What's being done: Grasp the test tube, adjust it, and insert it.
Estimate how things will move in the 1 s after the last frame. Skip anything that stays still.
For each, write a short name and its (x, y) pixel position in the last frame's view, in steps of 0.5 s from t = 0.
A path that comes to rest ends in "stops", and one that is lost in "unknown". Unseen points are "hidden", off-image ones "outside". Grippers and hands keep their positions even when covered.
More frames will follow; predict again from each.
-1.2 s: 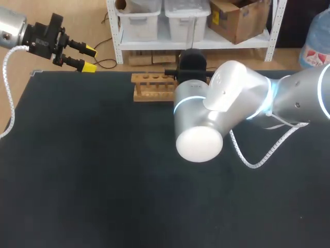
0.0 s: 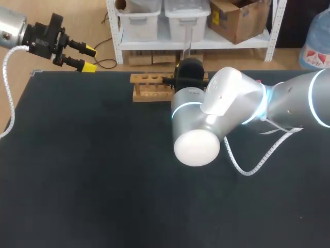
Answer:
clear glass test tube: (186, 56) (185, 63) (184, 66)

